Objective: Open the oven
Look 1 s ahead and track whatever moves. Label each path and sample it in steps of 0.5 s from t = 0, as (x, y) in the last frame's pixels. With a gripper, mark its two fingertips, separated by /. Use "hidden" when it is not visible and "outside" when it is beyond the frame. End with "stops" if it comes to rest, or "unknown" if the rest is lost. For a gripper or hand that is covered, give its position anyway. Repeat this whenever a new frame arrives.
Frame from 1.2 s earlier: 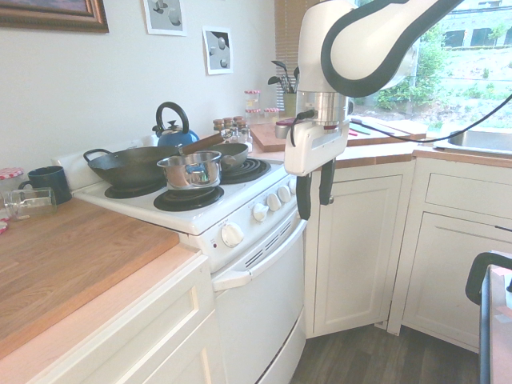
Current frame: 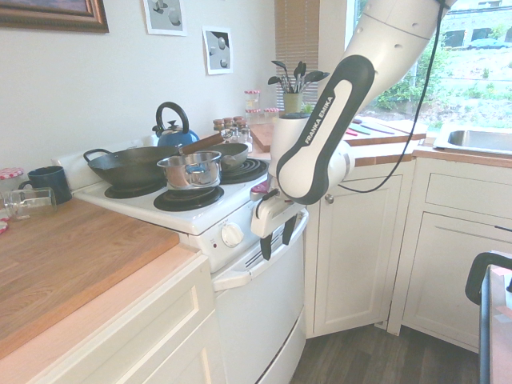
robot gripper: (267, 260)/(286, 245) (272, 262)/(289, 246) (285, 263)/(299, 247)

